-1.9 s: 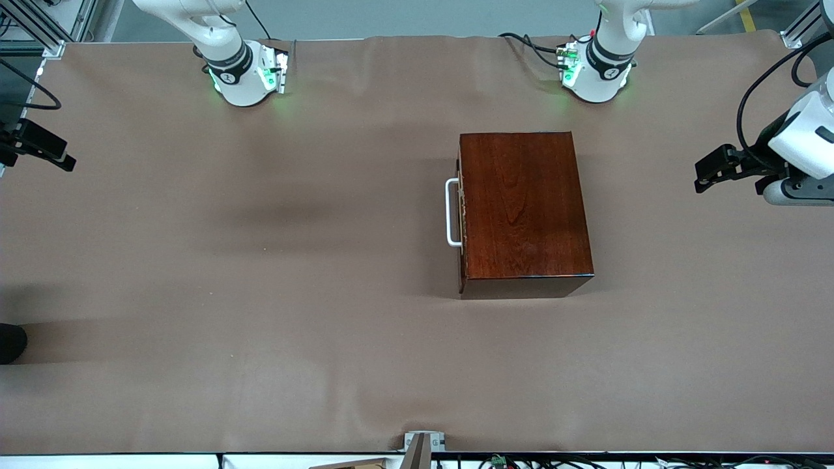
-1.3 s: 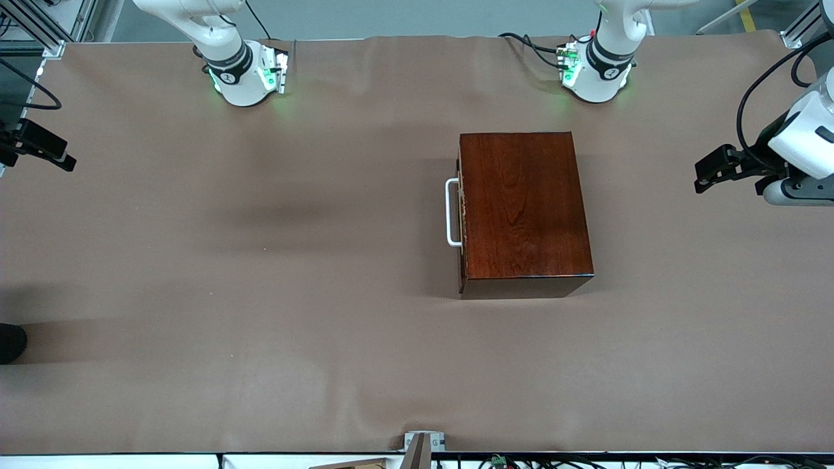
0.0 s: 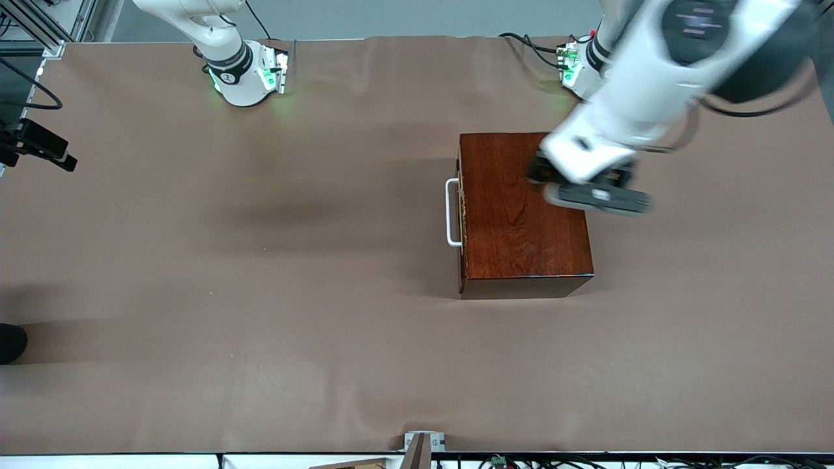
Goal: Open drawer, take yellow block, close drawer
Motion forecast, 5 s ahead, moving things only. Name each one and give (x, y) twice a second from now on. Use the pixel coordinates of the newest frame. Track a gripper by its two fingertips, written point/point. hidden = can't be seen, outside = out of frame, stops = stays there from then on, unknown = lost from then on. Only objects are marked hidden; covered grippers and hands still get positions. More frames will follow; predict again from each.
wooden drawer with white handle: (513, 214) (513, 214) (513, 214) (513, 214) (513, 214) (513, 214) (513, 214) (508, 214) (489, 214) (473, 214) (459, 214)
yellow block: hidden hidden hidden hidden hidden hidden hidden hidden (461, 231) (444, 231) (430, 231)
robot's left gripper: (533, 187)/(584, 195) (423, 164)/(470, 165) (400, 176)/(443, 175) (405, 195)/(444, 192) (412, 207)/(449, 203) (416, 211)/(452, 209) (416, 215)/(451, 213) (407, 218)/(443, 215) (388, 218)/(424, 215) (371, 217)/(407, 217) (357, 215)/(394, 216)
robot's right gripper: (19, 162)/(73, 166) (19, 162)/(72, 166) (19, 162)/(73, 166) (19, 162)/(73, 166) (19, 162)/(73, 166) (19, 162)/(73, 166) (18, 162)/(72, 166) (14, 161)/(68, 166) (14, 161)/(68, 166) (7, 170)/(58, 178) (61, 201)/(107, 207)

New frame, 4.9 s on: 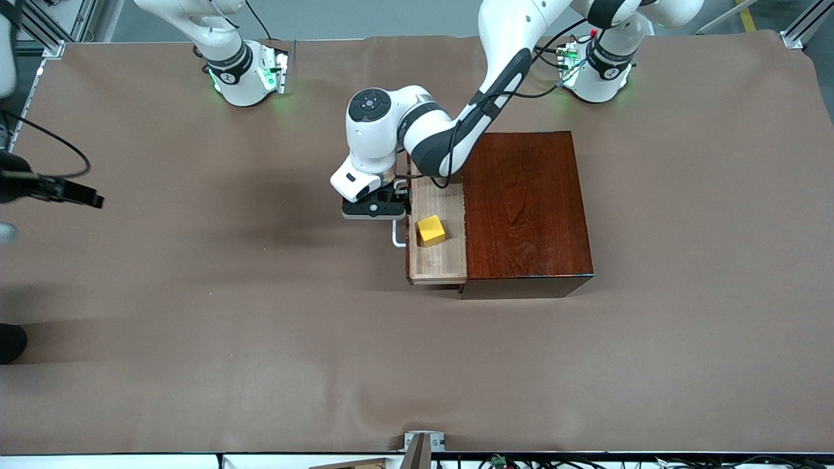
wooden drawer with white handle: (460, 214) (453, 214) (444, 214) stops
yellow block: (431, 231) (423, 231) (413, 229) stops
robot's left gripper: (359, 216)/(396, 216) (351, 215)/(388, 216) (343, 211)/(380, 213) (333, 208)/(370, 212) (326, 209)/(364, 213) (401, 206)/(448, 198) (557, 199)/(610, 193) (657, 189)/(711, 185) (691, 192)/(747, 192) (691, 199)/(747, 199) (687, 205)/(742, 205)
robot's right gripper: (53, 196)/(99, 202) (75, 216)/(119, 223) (95, 223)/(134, 232) (133, 218)/(167, 239) (169, 213)/(195, 244) (232, 208)/(252, 245) (337, 203)/(348, 243) (401, 199)/(406, 237) (413, 205)/(418, 242) (408, 214)/(413, 249) (404, 223)/(409, 245)

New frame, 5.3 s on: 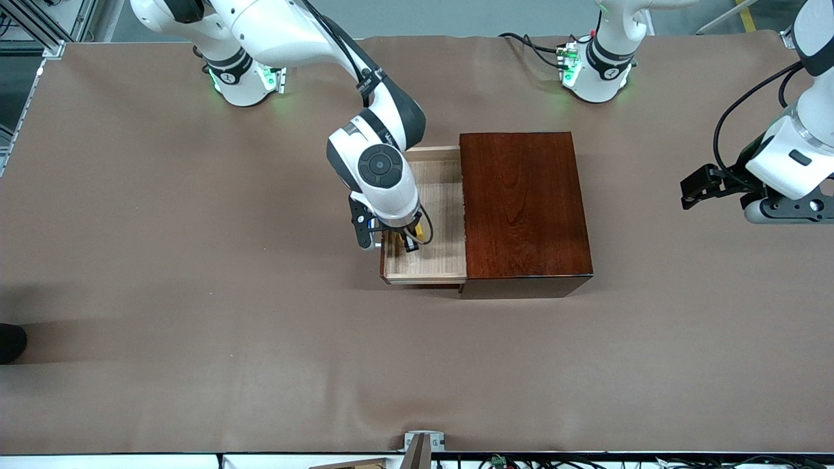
yellow block: (410, 229) (412, 223) (367, 223) (291, 236) (218, 249) (179, 265) (175, 278) (177, 288) (179, 292) stops
robot's left gripper: (686, 205)/(741, 205) (686, 205)/(741, 205) (679, 203)/(734, 204) (630, 195)/(685, 201) (555, 182)/(605, 198) (484, 144)/(528, 168) (422, 130)/(446, 166) (395, 147)/(410, 185) (355, 172)/(362, 208) (366, 194)/(366, 228) (372, 199)/(371, 233)
robot's right gripper: (407, 224)/(412, 244) (416, 219)/(421, 240) (358, 222)/(370, 243) (288, 236)/(303, 253) (214, 249)/(232, 261) (174, 266)/(193, 272) (168, 281)/(187, 285) (170, 288)/(189, 291) (171, 295)/(191, 297) (172, 295)/(192, 297) (164, 293)/(197, 297)

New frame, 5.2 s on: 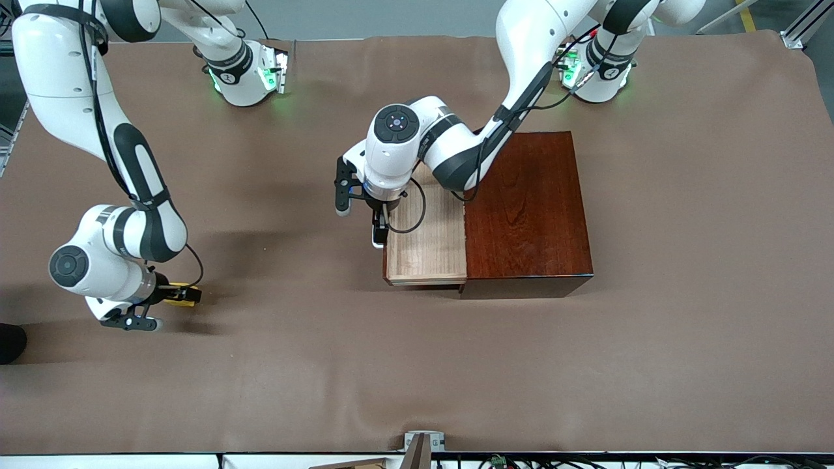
wooden drawer with white handle: (440, 214) (454, 215) (478, 214) (502, 214) (513, 214) stops
robot's left gripper: (376, 204)/(377, 238) (387, 206)/(387, 239) (408, 199)/(405, 233) (440, 200)/(436, 235) (457, 203)/(455, 239) (439, 204)/(450, 237) (460, 183)/(499, 207) (601, 193)/(660, 206) (692, 205)/(751, 208) (705, 192)/(761, 193) (703, 189)/(759, 190)
robot's right gripper: (162, 295)/(195, 298) (118, 287)/(157, 291) (67, 238)/(112, 241) (32, 193)/(82, 195) (38, 169)/(87, 173) (37, 167)/(88, 169) (30, 167)/(81, 169) stops

